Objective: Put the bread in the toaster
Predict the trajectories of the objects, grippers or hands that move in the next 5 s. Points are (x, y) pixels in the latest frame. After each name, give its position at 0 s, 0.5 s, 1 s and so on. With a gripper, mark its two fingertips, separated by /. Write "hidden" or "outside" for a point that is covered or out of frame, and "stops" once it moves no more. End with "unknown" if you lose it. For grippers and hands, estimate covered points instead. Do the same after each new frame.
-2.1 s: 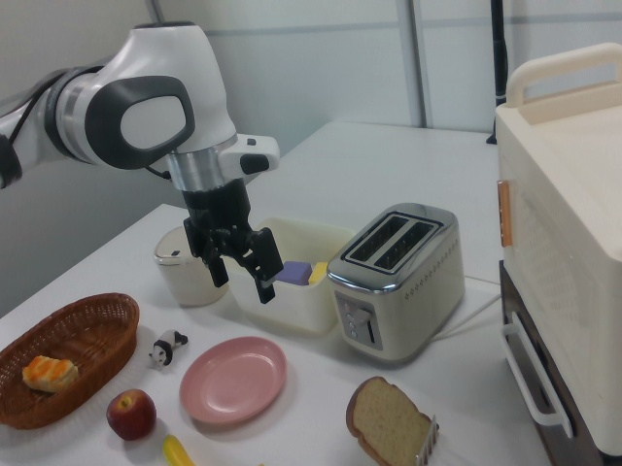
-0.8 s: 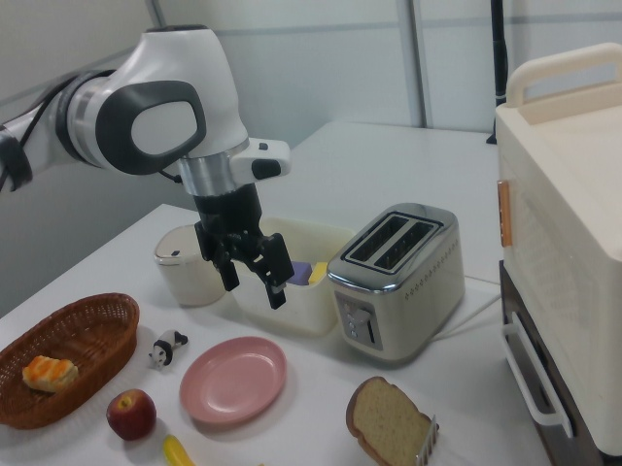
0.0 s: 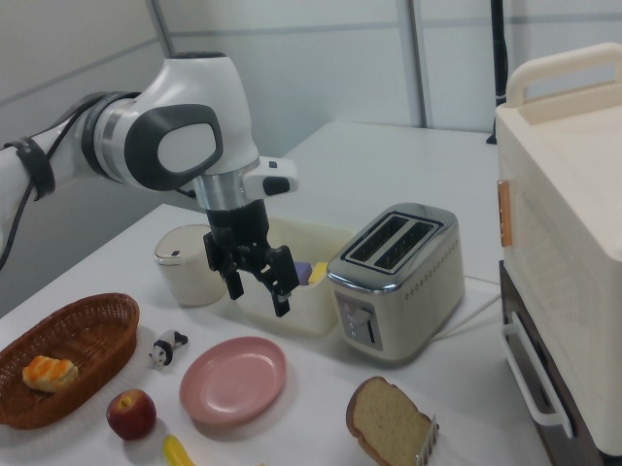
slice of bread: (391, 424) (391, 424) (391, 424) (393, 425) (398, 426) (402, 428) (404, 428) (404, 428) (404, 426) (403, 422) (402, 419)
metal toast rack: (399, 442) (399, 442) (399, 442) (402, 442) (408, 444) stops
gripper: (283, 313)/(241, 297) (304, 306)/(262, 293) (363, 342)/(317, 335) (372, 376)/(328, 373) (371, 389)/(347, 389) (376, 393)/(372, 393) (378, 389)/(377, 389) (395, 384)/(372, 384) (399, 392)/(351, 390) (386, 405)/(355, 403) (384, 397)/(378, 397)

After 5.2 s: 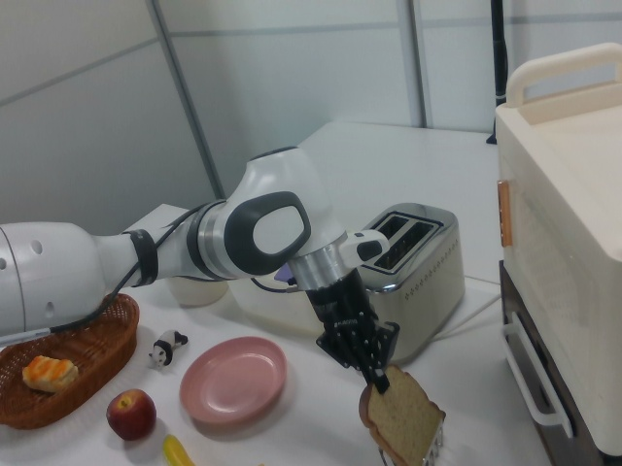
slice of bread: (401, 417) (382, 364) (374, 306) (373, 246) (371, 200) (366, 214) (365, 224) (371, 231) (376, 238) stops
gripper: (385, 389)/(380, 389) (378, 350)/(373, 350) (333, 282)/(328, 280) (354, 206)/(350, 204) (351, 185)/(348, 183) (342, 200)/(339, 198) (346, 211)/(343, 209) (346, 229)/(335, 223) (357, 229)/(323, 207) (336, 256)/(303, 235) (309, 281)/(276, 259)

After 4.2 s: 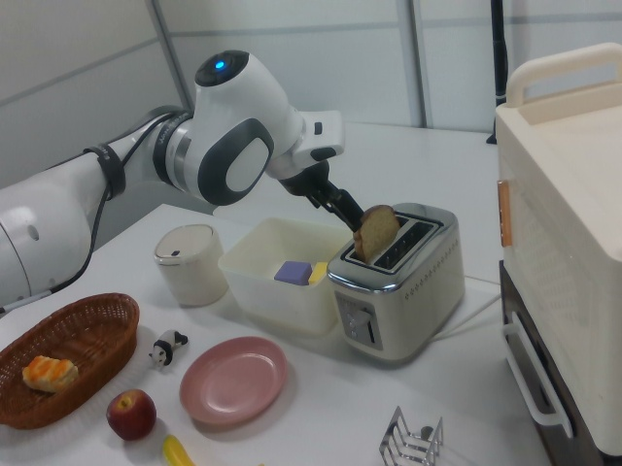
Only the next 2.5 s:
gripper: (357, 227)/(322, 206) (328, 266)/(294, 245) (299, 290)/(265, 268) (287, 299)/(249, 280) (279, 304)/(241, 284) (277, 306)/(239, 286)

